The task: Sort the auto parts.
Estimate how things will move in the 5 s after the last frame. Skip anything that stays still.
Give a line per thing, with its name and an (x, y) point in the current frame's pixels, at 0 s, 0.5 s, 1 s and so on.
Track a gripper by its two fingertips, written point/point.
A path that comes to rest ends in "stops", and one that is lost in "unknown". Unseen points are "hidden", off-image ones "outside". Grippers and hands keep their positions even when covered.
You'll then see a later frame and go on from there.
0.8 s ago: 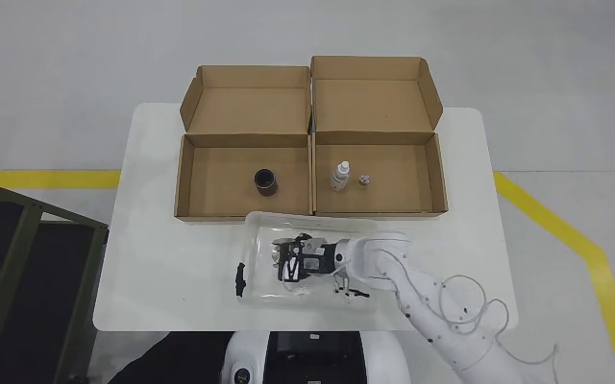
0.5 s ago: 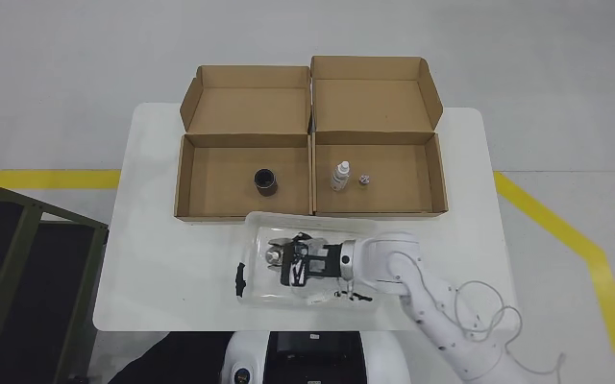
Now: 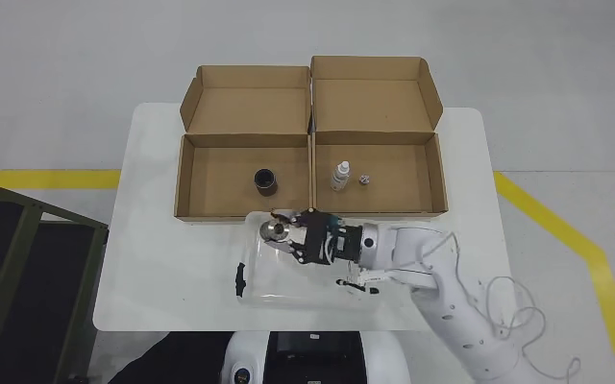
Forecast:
silver metal cylindrical part: (274, 230) (295, 190) (324, 169) (332, 167) (308, 178) (297, 180) (286, 182) (285, 183) (288, 185) (289, 185) hidden
robot's right gripper: (266, 239)/(270, 218) (283, 199)/(293, 175) (314, 177)/(326, 151) (322, 175)/(334, 149) (295, 185)/(306, 162) (282, 192)/(291, 174) (275, 190)/(282, 174) (273, 188)/(280, 173) (276, 187)/(283, 174) (278, 189)/(287, 171) (271, 189)/(283, 165)

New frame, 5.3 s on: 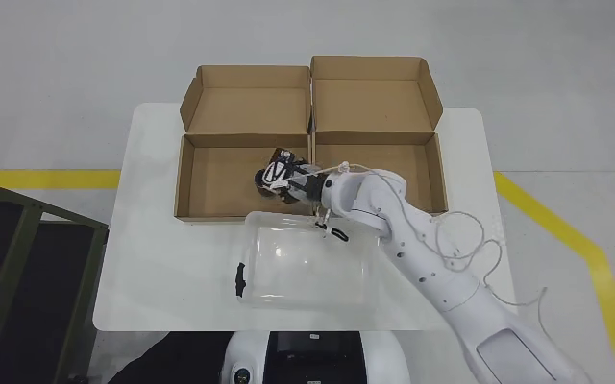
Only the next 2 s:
robot's right gripper: (264, 188)/(276, 161) (284, 199)/(305, 156) (327, 207)/(364, 149) (378, 207)/(425, 160) (430, 220)/(486, 182)

